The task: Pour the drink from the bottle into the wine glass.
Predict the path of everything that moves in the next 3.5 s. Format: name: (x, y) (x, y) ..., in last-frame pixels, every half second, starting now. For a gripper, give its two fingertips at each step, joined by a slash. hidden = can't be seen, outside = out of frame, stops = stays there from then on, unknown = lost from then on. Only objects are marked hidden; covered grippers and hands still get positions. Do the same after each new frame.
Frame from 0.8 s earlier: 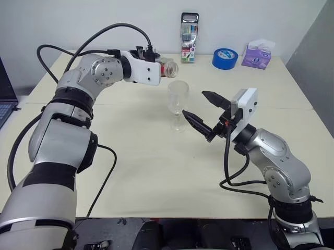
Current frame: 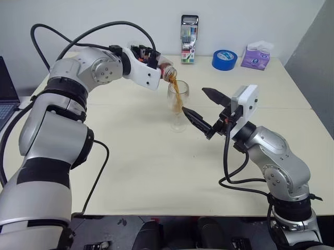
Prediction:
clear plastic drink bottle: (148, 59) (147, 55) (147, 54) (149, 56) (130, 79) (114, 102) (112, 110) (114, 110)
left gripper: (152, 49)/(141, 66) (151, 45)/(140, 61) (150, 44)/(141, 61) (148, 45)/(147, 64) (135, 73)/(124, 85) (125, 98)/(106, 105) (122, 106)/(103, 112) (129, 110)/(107, 112)
right gripper: (182, 107)/(201, 89) (182, 108)/(201, 89) (182, 111)/(201, 93) (182, 112)/(200, 94) (185, 135)/(199, 113) (188, 153)/(197, 128) (186, 148)/(198, 124) (186, 146)/(198, 123)

